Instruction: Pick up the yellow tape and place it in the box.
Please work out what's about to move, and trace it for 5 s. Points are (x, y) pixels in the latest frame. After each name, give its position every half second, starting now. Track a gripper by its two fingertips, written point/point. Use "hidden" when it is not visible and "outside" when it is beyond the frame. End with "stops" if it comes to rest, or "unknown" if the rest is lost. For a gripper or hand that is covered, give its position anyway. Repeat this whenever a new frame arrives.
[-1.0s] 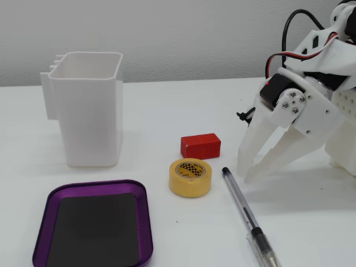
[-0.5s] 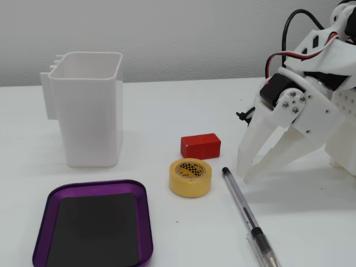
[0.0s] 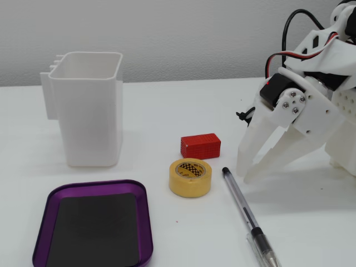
yellow tape roll: (190, 177) (190, 177) (190, 177) (190, 177) (190, 177) (191, 175) (192, 170) (170, 172) (114, 195) (91, 225) (81, 238)
white robot gripper: (241, 175)/(246, 182) (210, 133)/(226, 150) (203, 140)/(228, 151) (194, 156)/(217, 164) (191, 168)/(215, 178) (196, 176)/(216, 186) (198, 174)/(211, 187) (180, 175)/(195, 191) (125, 199)/(139, 216) (106, 189)/(138, 205) (155, 105)/(192, 130)

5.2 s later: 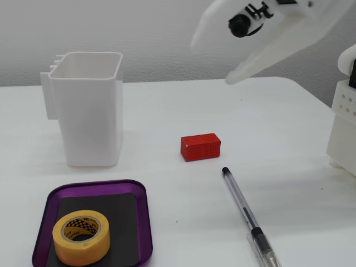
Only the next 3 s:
white robot gripper: (193, 51)/(228, 82) (224, 128)/(250, 150) (237, 172)/(254, 184) (245, 176)/(251, 182) stops

